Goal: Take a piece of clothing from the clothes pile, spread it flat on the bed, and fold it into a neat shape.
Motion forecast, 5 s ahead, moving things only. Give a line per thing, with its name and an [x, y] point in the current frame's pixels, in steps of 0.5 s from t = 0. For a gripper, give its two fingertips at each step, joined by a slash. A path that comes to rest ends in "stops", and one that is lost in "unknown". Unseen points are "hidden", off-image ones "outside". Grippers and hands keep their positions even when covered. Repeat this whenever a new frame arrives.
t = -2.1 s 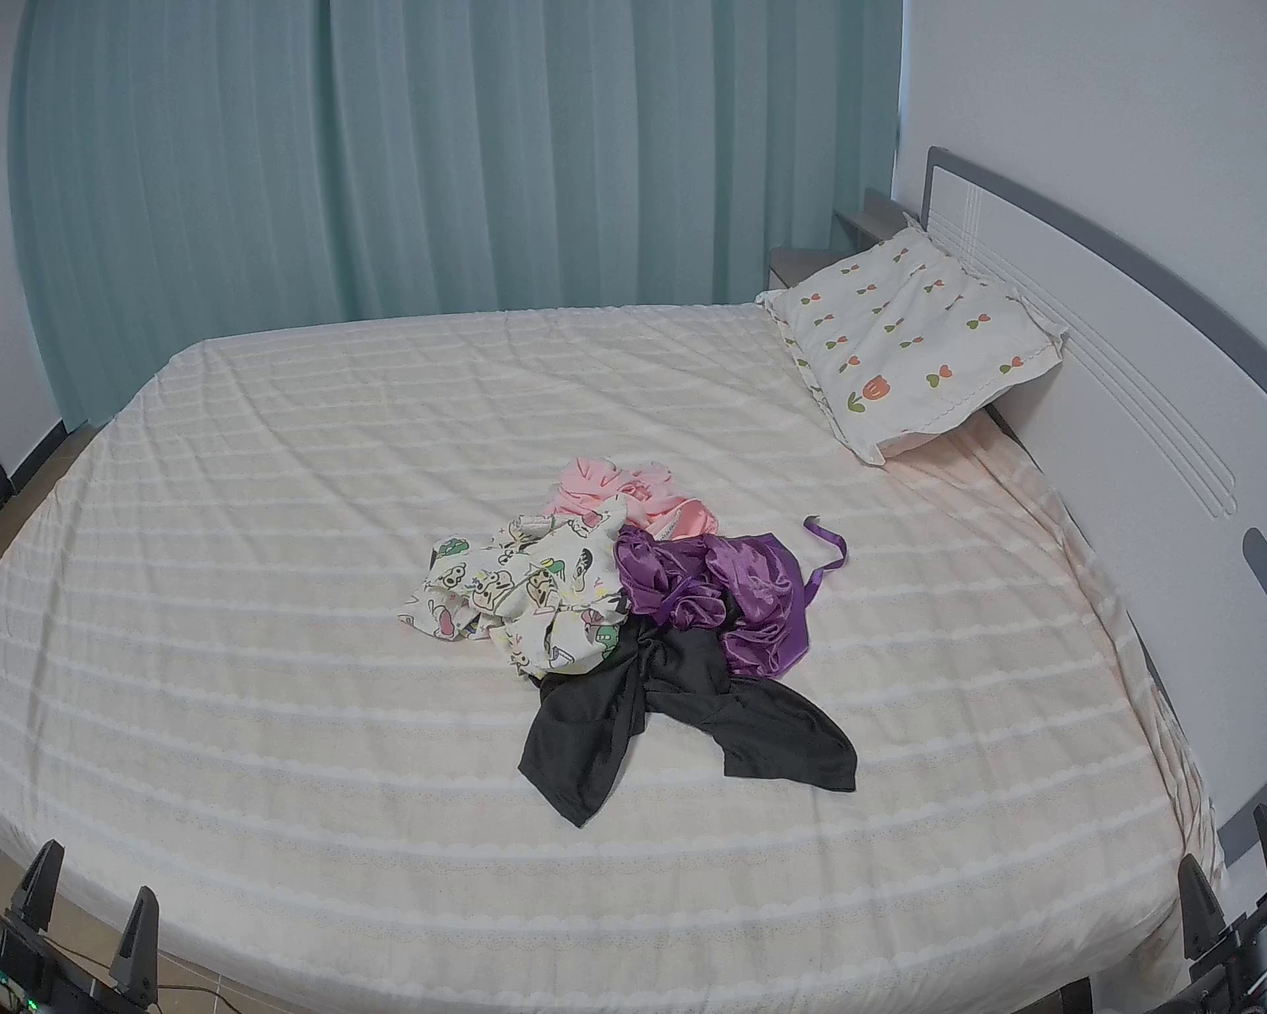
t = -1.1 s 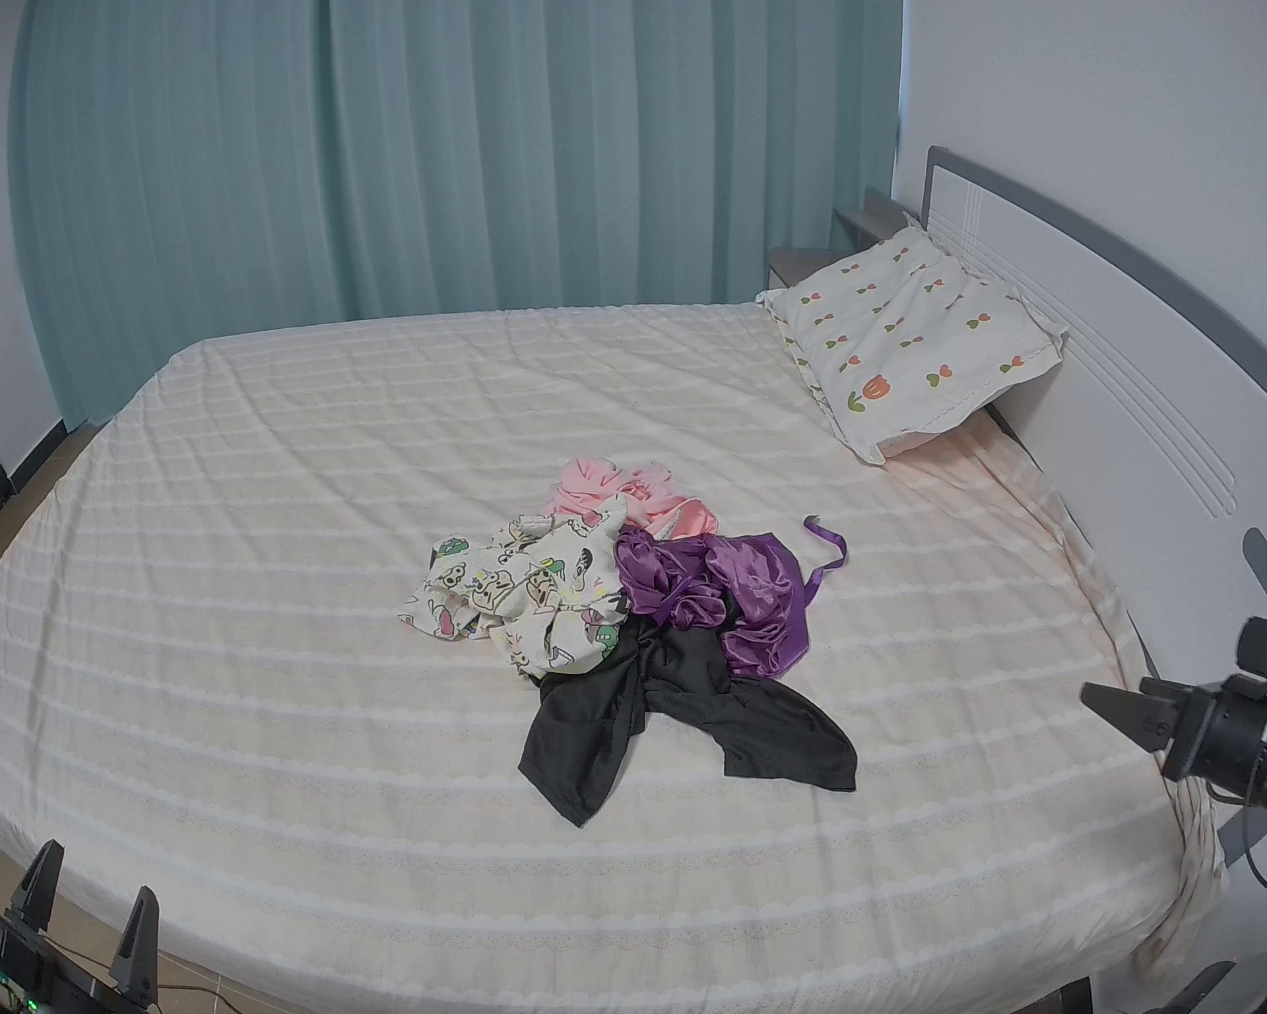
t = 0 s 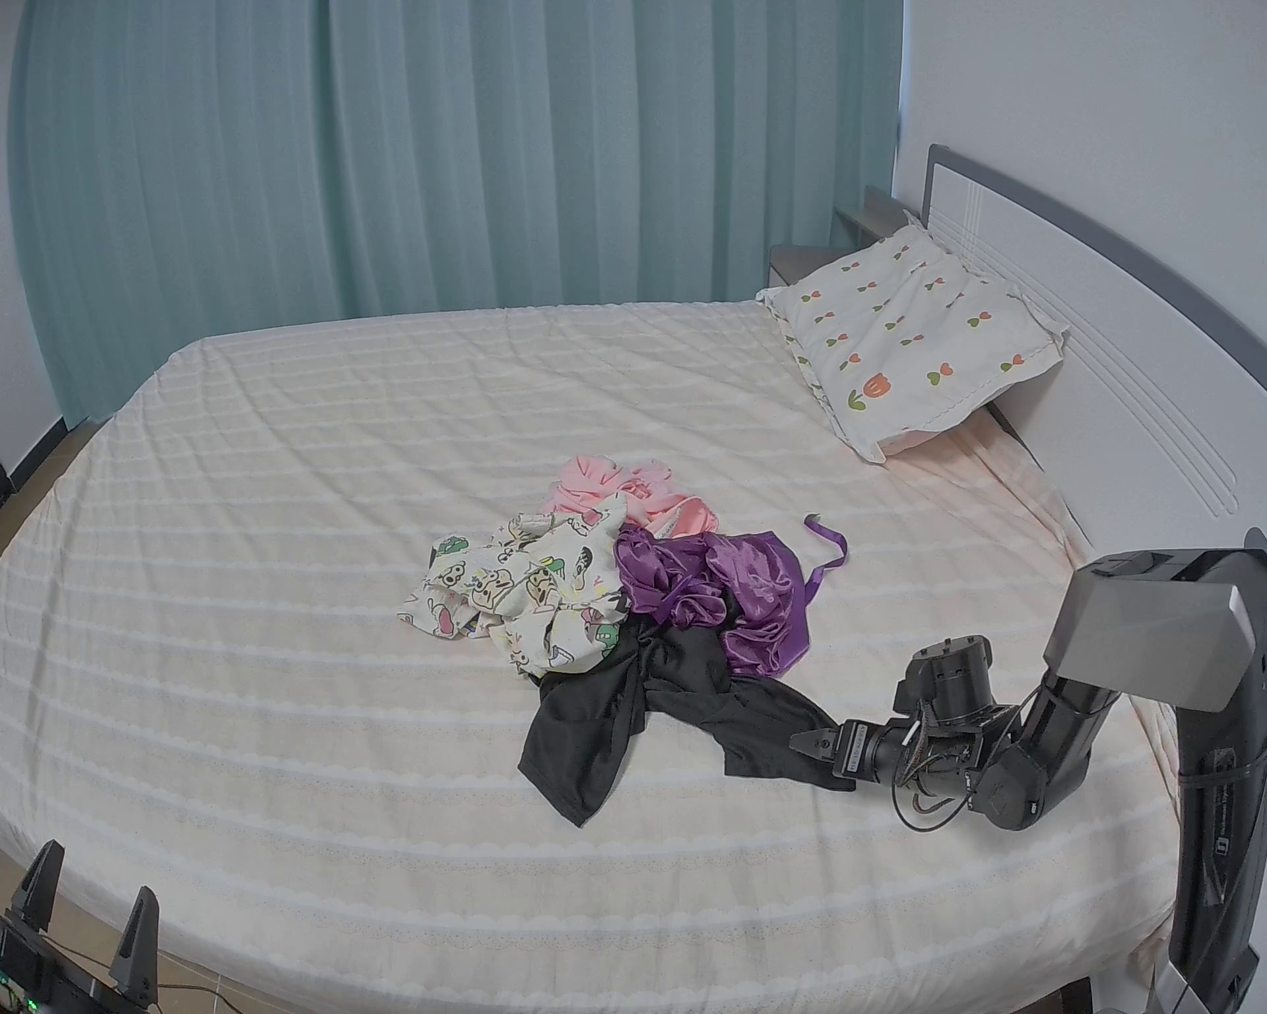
black T-shirt: [669, 709] [669, 709] [671, 711] [674, 714] [675, 715] [675, 715] [675, 715] [675, 715] [679, 707] [687, 686] [691, 667]
robot's left gripper: [58, 845]/[146, 889] [58, 844]/[146, 890] [64, 845]/[153, 895] [36, 802]/[112, 850] [175, 794]/[259, 835] [331, 785]/[421, 786] [482, 768]/[574, 757] [521, 759]/[608, 748] [559, 767]/[564, 766] [536, 672]/[542, 670] [441, 489]/[446, 484]
robot's right gripper: [798, 737]/[868, 753] [796, 743]/[835, 751] [815, 753]/[818, 754] [823, 753]/[826, 754] [825, 759]/[828, 761] [827, 766]/[830, 768] [826, 771]/[829, 773] [824, 772]/[827, 774] [820, 780]/[823, 781] [832, 697]/[835, 699] [941, 424]/[942, 428]

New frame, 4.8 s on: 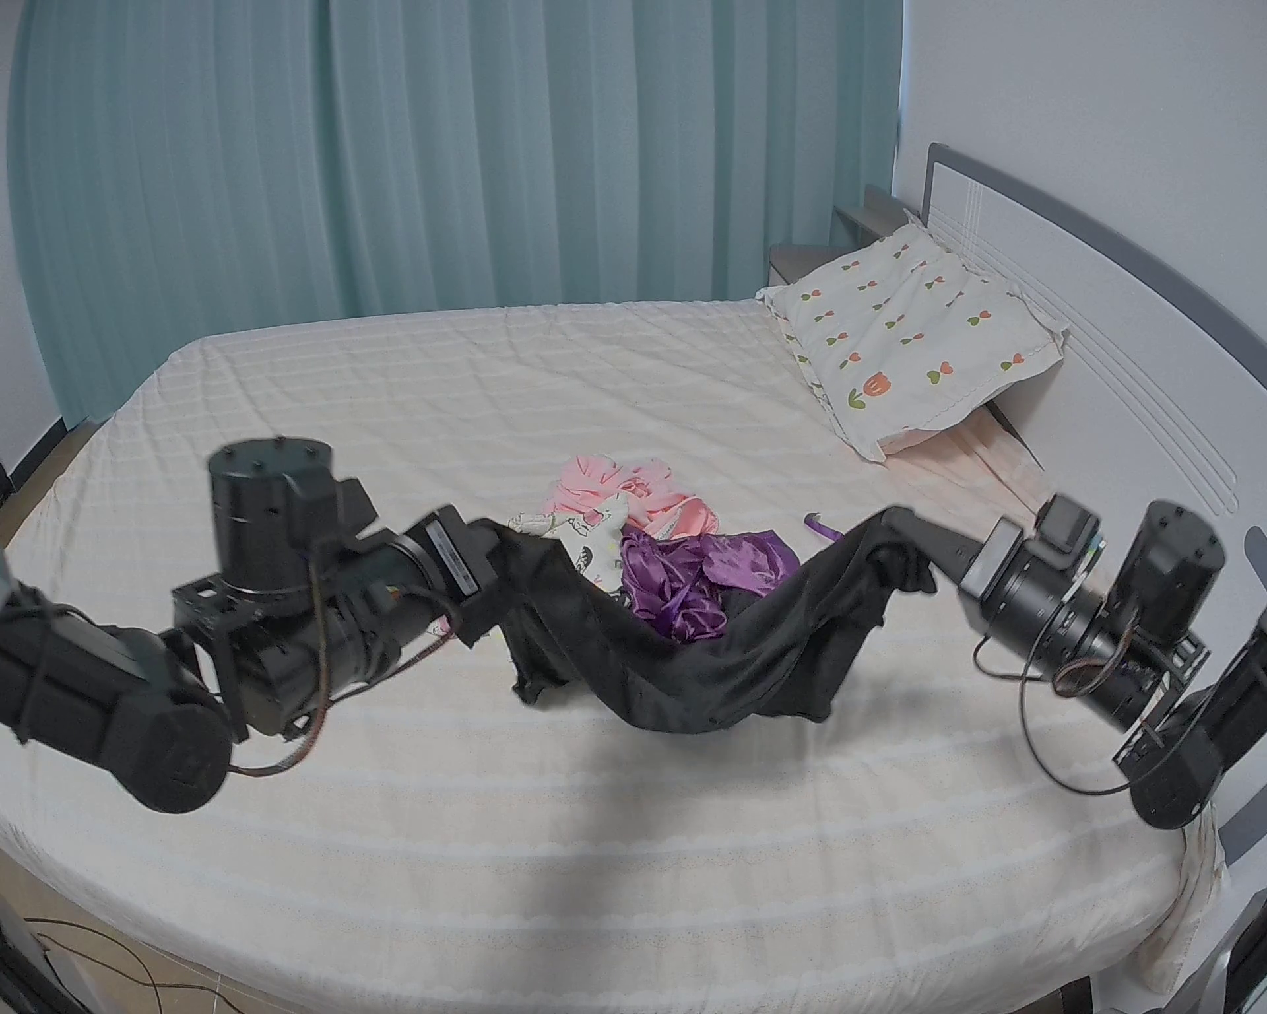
black T-shirt: [697, 644] [683, 703] [669, 747] [666, 740] [663, 734] [661, 728] [662, 730] [667, 742] [670, 753] [671, 760] [678, 759]
robot's left gripper: [484, 542]/[490, 538] [419, 543]/[425, 539] [476, 673]/[481, 669] [477, 715]/[482, 712] [463, 702]/[468, 698] [445, 680]/[449, 675] [436, 670]/[441, 665] [429, 663]/[433, 658] [423, 657]/[428, 652] [424, 659]/[428, 654] [436, 690]/[440, 685]
robot's right gripper: [893, 513]/[894, 517] [933, 471]/[934, 475] [838, 585]/[840, 589] [833, 641]/[834, 644] [835, 644]/[837, 647] [829, 637]/[831, 640] [827, 632]/[828, 635] [825, 632]/[826, 635] [825, 628]/[827, 631] [825, 631]/[827, 634] [839, 657]/[841, 660]

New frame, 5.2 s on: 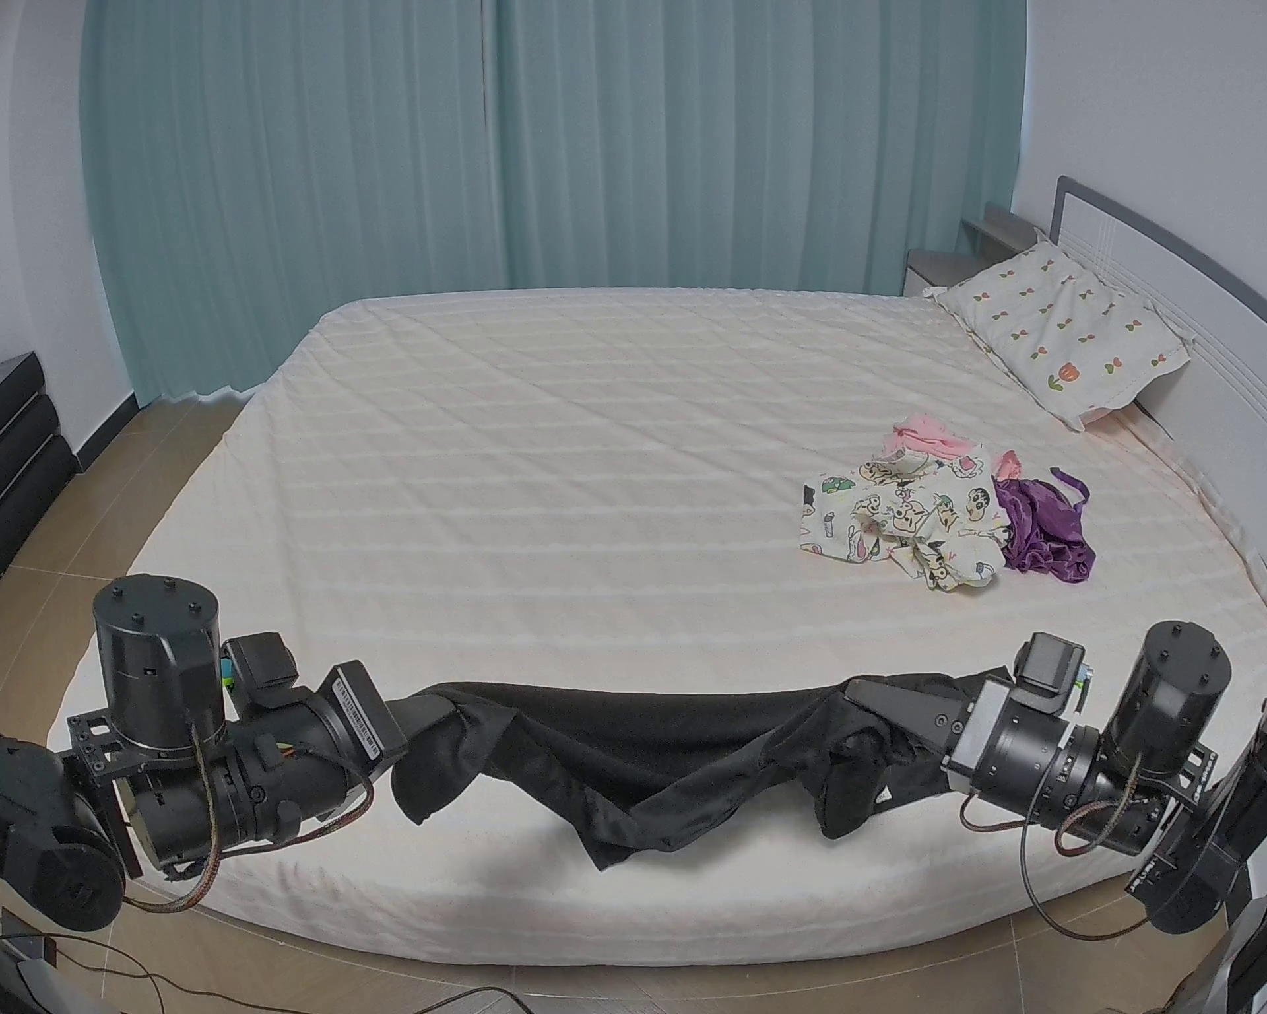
black T-shirt: [683, 757] [697, 720] [711, 683] [718, 656] [697, 671] [687, 712] [675, 762] [667, 814] stops
robot's left gripper: [444, 709]/[449, 704] [412, 698]/[416, 693] [327, 515]/[331, 507] [344, 496]/[348, 489] [393, 529]/[397, 523] [413, 552]/[417, 547] [426, 591]/[430, 587] [420, 655]/[472, 587] [408, 671]/[461, 607] [411, 695]/[470, 642] [407, 719]/[467, 677]
robot's right gripper: [856, 685]/[858, 687] [985, 685]/[983, 686] [1162, 291]/[1156, 299] [967, 259]/[967, 266] [887, 283]/[889, 288] [855, 320]/[857, 324] [827, 404]/[829, 407] [792, 470]/[845, 518] [806, 571]/[862, 614] [831, 620]/[885, 666] [834, 639]/[889, 685]

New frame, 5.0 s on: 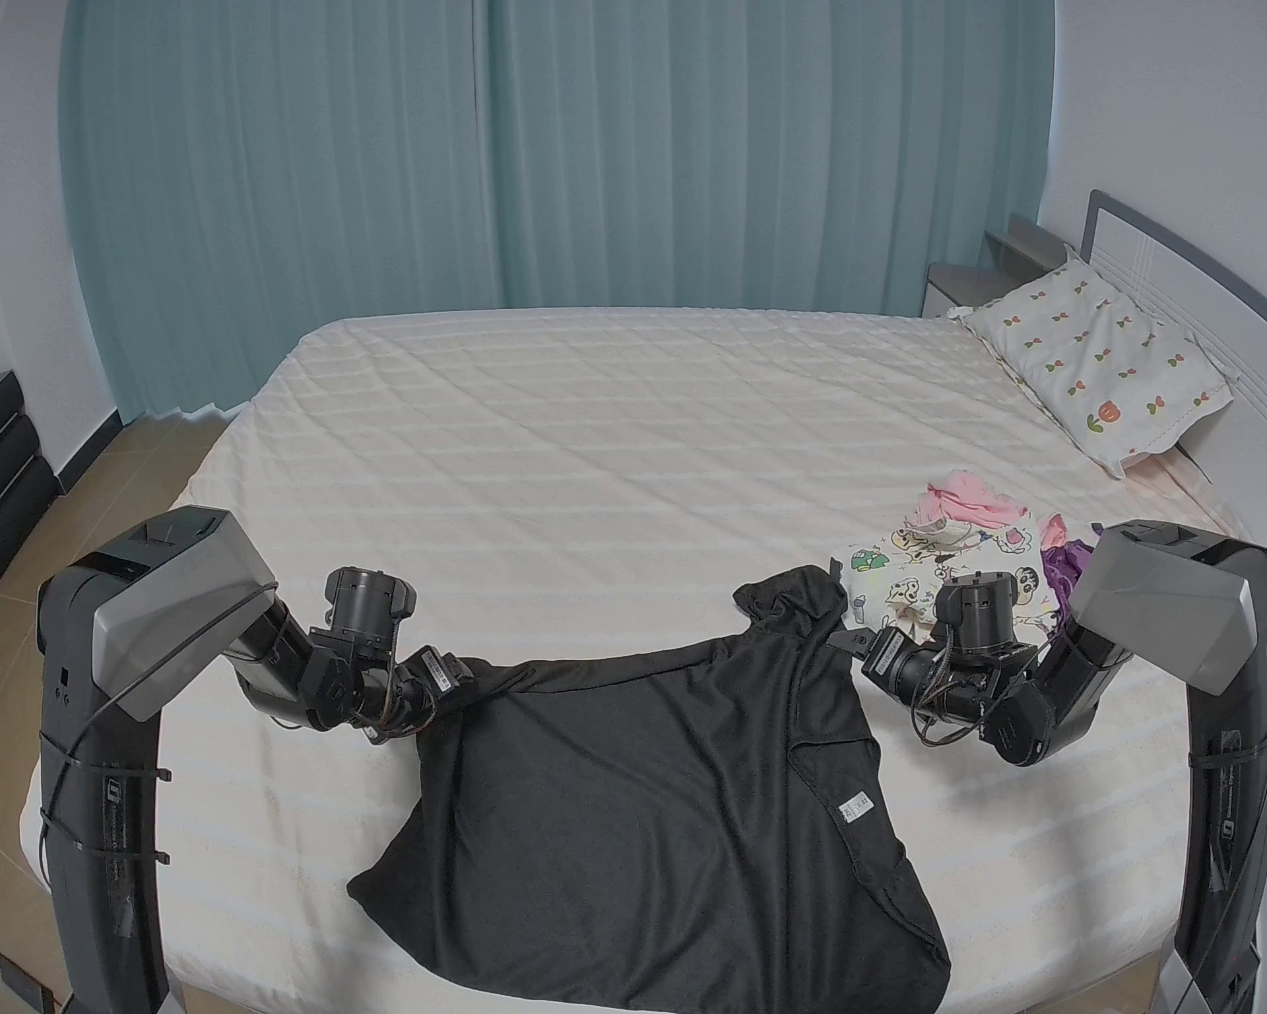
black T-shirt: [667, 814] [663, 807] [653, 796] stops
robot's left gripper: [407, 719]/[467, 677] [418, 629]/[422, 625] [403, 573]/[410, 566] [374, 631]/[427, 578] [370, 681]/[420, 619] [366, 720]/[411, 655] [363, 722]/[408, 657] [362, 728]/[408, 662] [362, 730]/[408, 664] stops
robot's right gripper: [834, 639]/[889, 685] [835, 630]/[887, 679] [828, 630]/[880, 676] [815, 680]/[877, 707] [790, 722]/[864, 714] [797, 749]/[871, 714] [884, 717]/[957, 694] [958, 689]/[1024, 686] [880, 645]/[944, 655] [792, 596]/[860, 607] [815, 605]/[819, 606]

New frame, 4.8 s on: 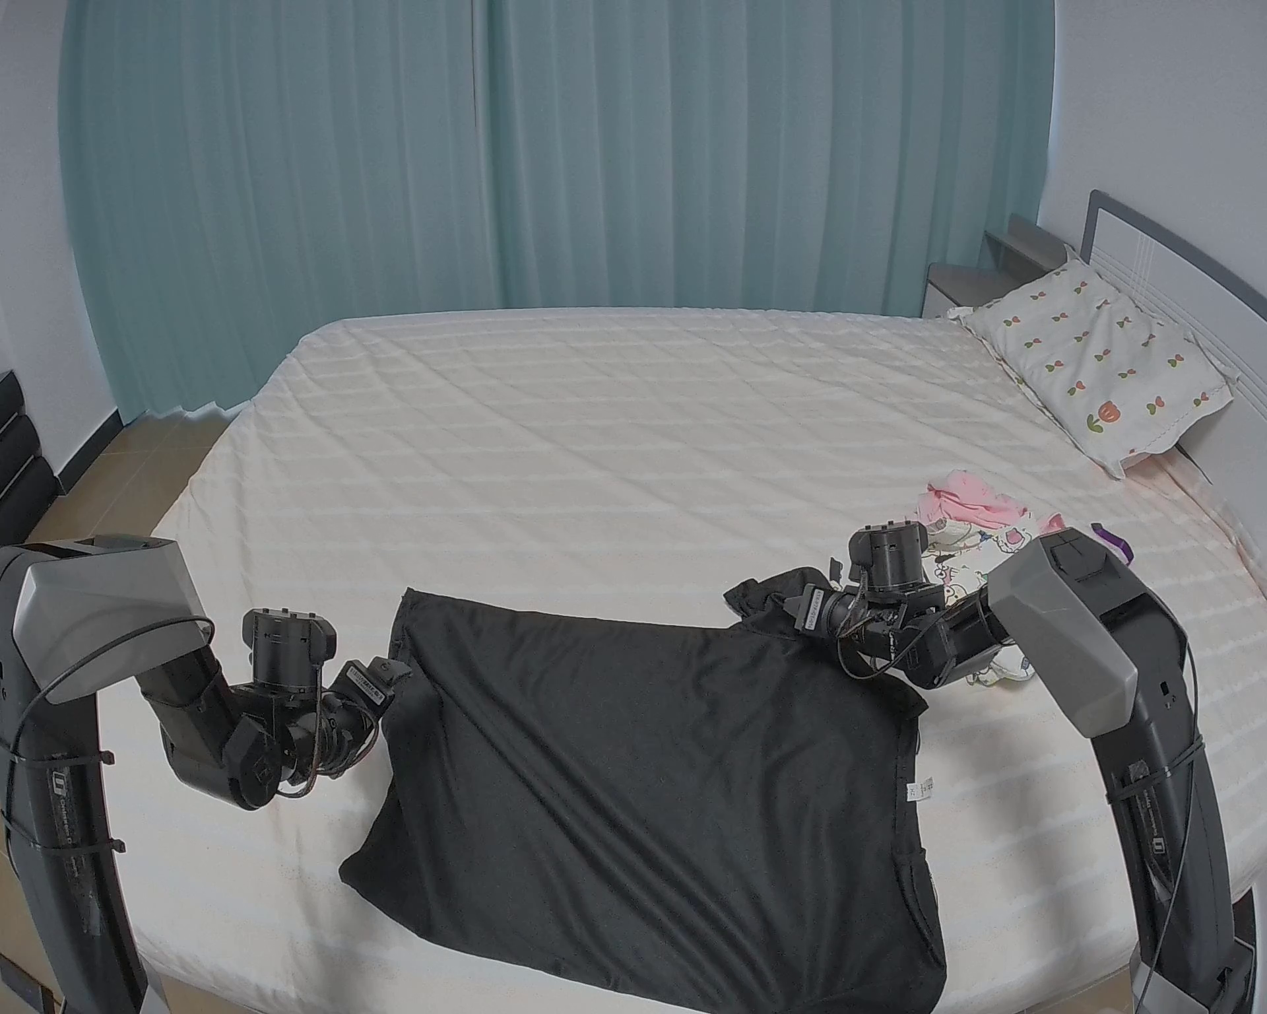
black T-shirt: [657, 792] [661, 786] [663, 786] [667, 761] [669, 737] [668, 713] [667, 703] [661, 705] [653, 711] [650, 717] [653, 725]
robot's left gripper: [360, 738]/[406, 672] [360, 739]/[406, 673] [360, 739]/[405, 673] [355, 733]/[401, 665] [361, 784]/[412, 718] [361, 788]/[424, 735] [365, 771]/[408, 745] [364, 809]/[368, 807] [344, 845]/[348, 843] [339, 859]/[344, 858] [339, 888]/[343, 887]
robot's right gripper: [792, 602]/[832, 613] [839, 563]/[842, 565] [824, 553]/[870, 581] [838, 599]/[896, 637] [881, 687]/[930, 739] [887, 716]/[932, 769] [879, 733]/[926, 784] [880, 786]/[940, 816] [865, 806]/[928, 826] [907, 804]/[910, 805] [934, 778]/[937, 779]

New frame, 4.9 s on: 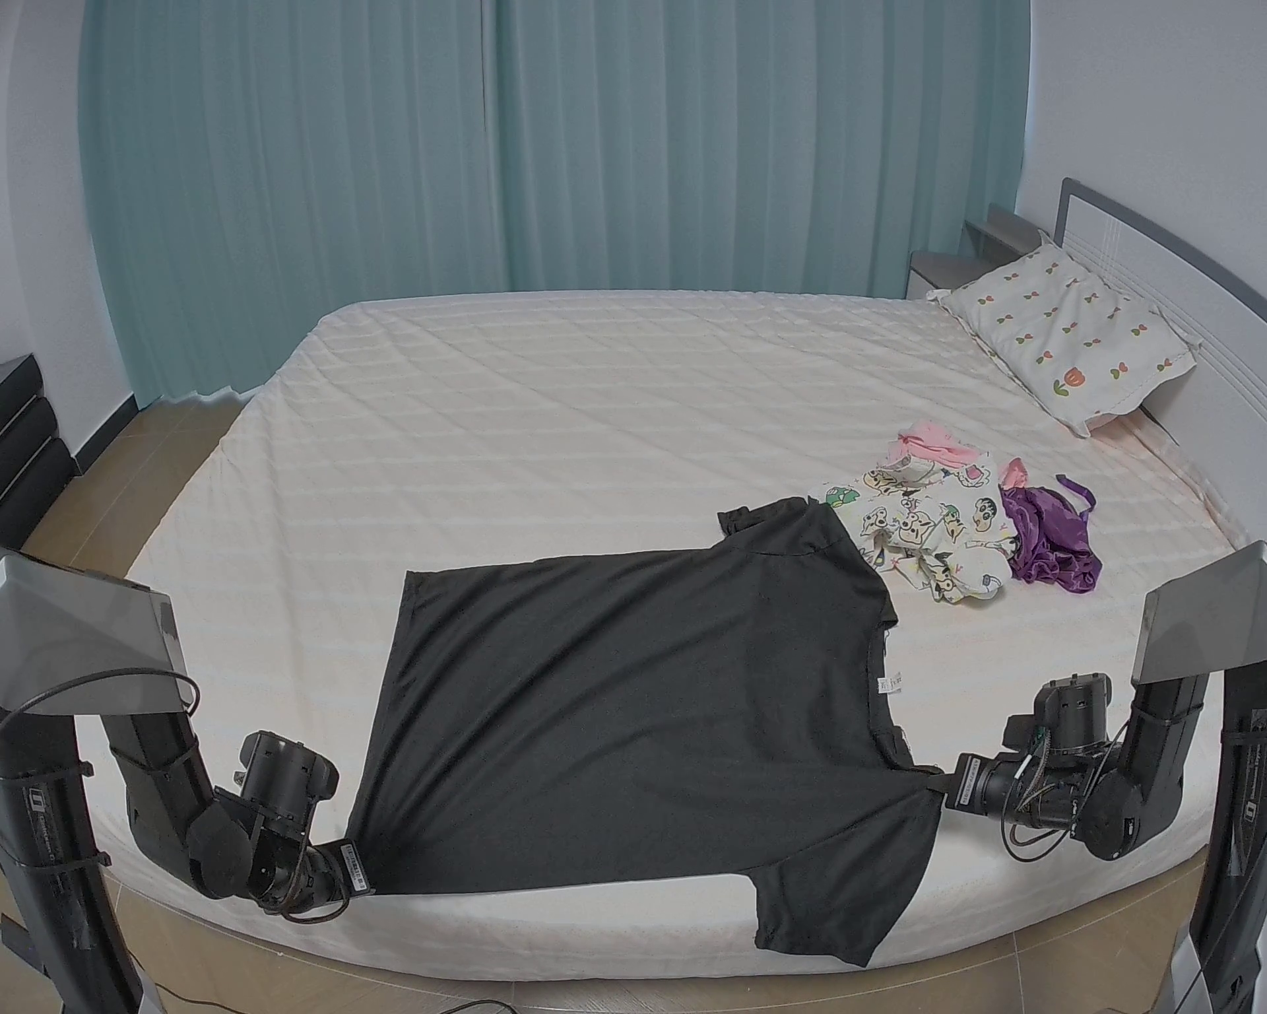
black T-shirt: [653, 725] [652, 726] [651, 727] [651, 727] [651, 739] [651, 775] [651, 795] [651, 796] [646, 792] stops
robot's left gripper: [339, 884]/[343, 883] [316, 901]/[377, 889] [312, 865]/[388, 836] [319, 816]/[384, 769] [332, 766]/[388, 708] [333, 762]/[388, 704] [352, 678]/[402, 618] [378, 633]/[427, 580] [389, 644]/[426, 607] [375, 604]/[378, 601] [363, 604]/[377, 588]
robot's right gripper: [932, 780]/[935, 781] [913, 789]/[947, 795] [903, 774]/[958, 797] [899, 780]/[952, 804] [895, 781]/[946, 807] [894, 784]/[945, 810] [890, 787]/[942, 812] stops

